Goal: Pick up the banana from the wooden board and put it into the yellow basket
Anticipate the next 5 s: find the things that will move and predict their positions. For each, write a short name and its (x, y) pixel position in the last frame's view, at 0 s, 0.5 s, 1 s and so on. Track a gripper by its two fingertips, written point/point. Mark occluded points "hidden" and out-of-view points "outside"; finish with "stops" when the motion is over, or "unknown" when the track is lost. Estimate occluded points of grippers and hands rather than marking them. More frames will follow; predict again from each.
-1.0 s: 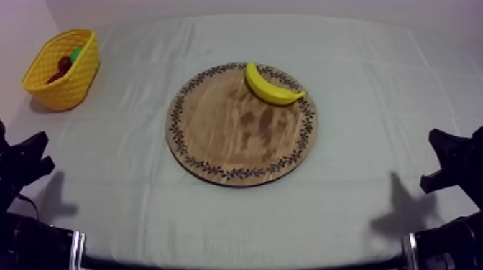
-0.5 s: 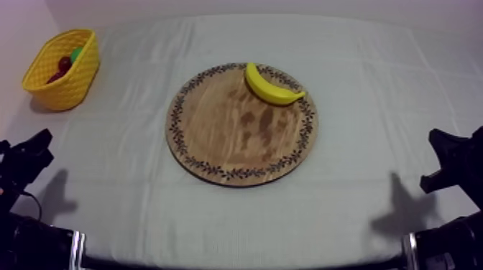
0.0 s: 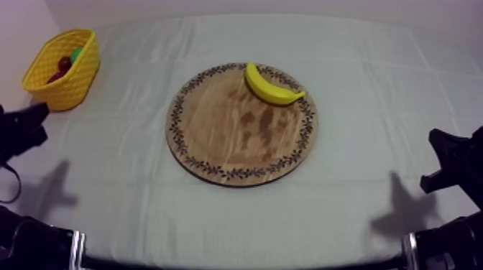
yellow banana: (270, 89) (270, 89) (270, 89) (270, 89) (270, 89) (270, 89) (270, 89) (270, 89) (268, 90) (260, 88) (248, 69)
robot's left gripper: (45, 113)/(45, 113) (57, 48)/(57, 48) (114, 1)/(114, 1) outside/(189, 0) (234, 29)/(239, 39) (241, 43)/(253, 76) (254, 66)/(263, 103) (264, 74)/(271, 109) (265, 83)/(271, 112) (263, 94)/(266, 108) (245, 57)/(251, 69)

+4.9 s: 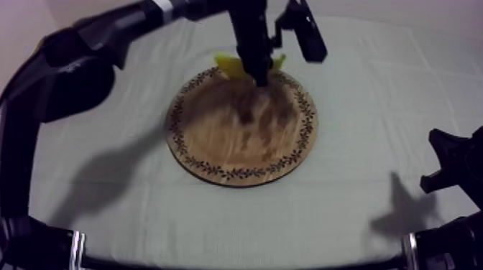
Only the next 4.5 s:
yellow banana: (248, 69) hidden hidden (35, 26) (56, 64) hidden hidden hidden hidden hidden
robot's left gripper: (254, 70)/(258, 83) outside outside (43, 13)/(54, 15) (36, 32)/(57, 36) (23, 11)/(48, 10) (3, 14)/(10, 10) (0, 66)/(1, 66) (41, 132)/(41, 132) (49, 136)/(49, 136)

